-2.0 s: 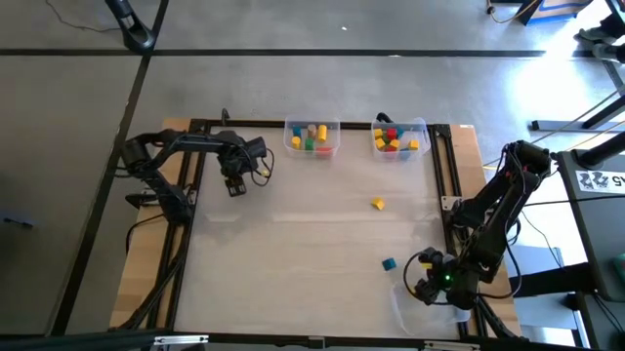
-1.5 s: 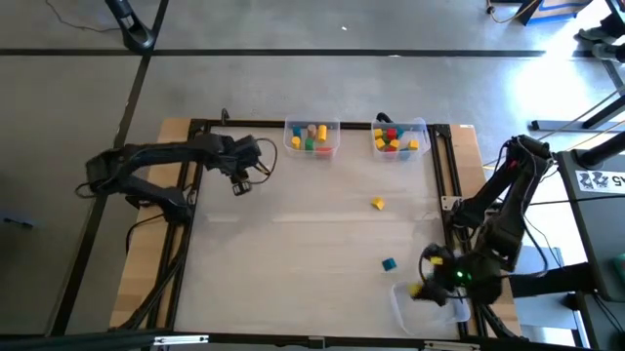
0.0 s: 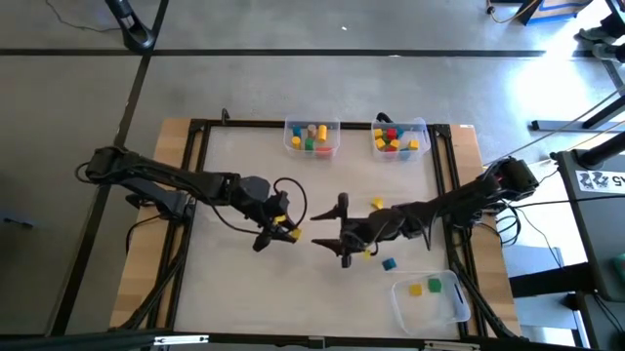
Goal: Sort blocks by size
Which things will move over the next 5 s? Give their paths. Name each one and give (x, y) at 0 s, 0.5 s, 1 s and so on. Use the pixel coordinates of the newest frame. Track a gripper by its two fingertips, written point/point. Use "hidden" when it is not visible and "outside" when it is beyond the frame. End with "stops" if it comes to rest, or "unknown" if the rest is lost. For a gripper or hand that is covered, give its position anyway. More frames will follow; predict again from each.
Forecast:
yellow block: (295, 233) (299, 237) (302, 241) (304, 244) (306, 247) (354, 266) (403, 286) hidden hidden hidden (432, 300)
robot's left gripper: (298, 232)/(295, 240) (302, 235)/(300, 242) (304, 242)/(301, 249) (304, 243)/(301, 250) (306, 238)/(302, 248) (307, 230)/(302, 244) (308, 218)/(306, 233) stops
robot's right gripper: (312, 239)/(311, 218) (303, 249)/(296, 231) (300, 254)/(292, 238) (296, 250)/(293, 243) (297, 250)/(295, 245) (341, 254)/(340, 248) (408, 286)/(410, 280) (430, 301)/(434, 296) (430, 300)/(442, 289) (389, 265)/(393, 251) (387, 270)/(385, 257)

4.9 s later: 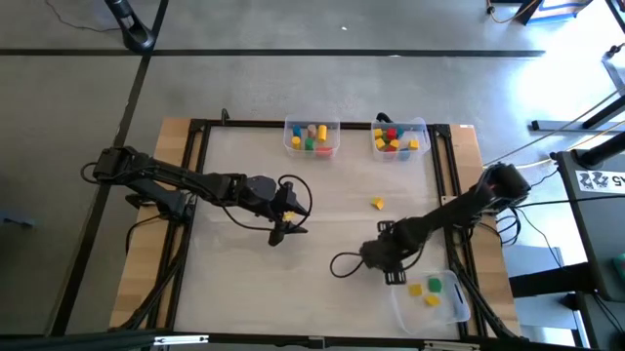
robot's right gripper: (387, 266)/(385, 253) (390, 272)/(387, 259) (390, 267)/(389, 259) (384, 264)/(383, 255) (407, 291)/(408, 281) (419, 298)/(425, 283) (400, 270)/(406, 250) (384, 217)/(393, 200) (372, 204)/(383, 191) (373, 204)/(380, 196) (377, 224)/(381, 217)

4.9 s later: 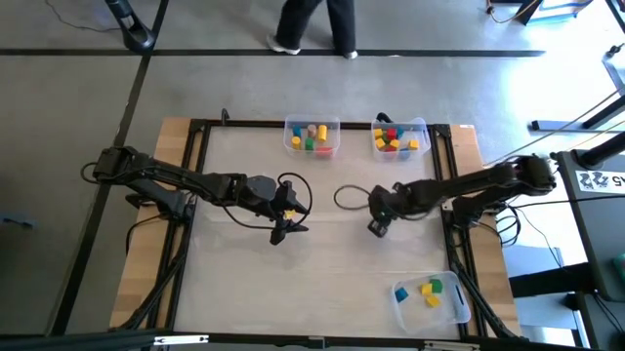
yellow wedge block: hidden (405, 272) (414, 291) stops
robot's left gripper: (309, 214)/(308, 229) (309, 215)/(308, 229) (309, 215)/(308, 229) (294, 207)/(292, 217) (272, 193)/(271, 196) (258, 193)/(258, 194) (256, 192)/(256, 194) (252, 191)/(252, 193) (247, 187)/(247, 189) stops
robot's right gripper: (374, 215)/(378, 209) (403, 276)/(405, 268) (420, 295)/(425, 283) (392, 259)/(394, 248) (373, 207)/(373, 206) (389, 190)/(389, 189) (394, 194)/(394, 193) (393, 189)/(393, 188) (392, 191)/(392, 190) (392, 196)/(392, 195) (392, 196)/(392, 195)

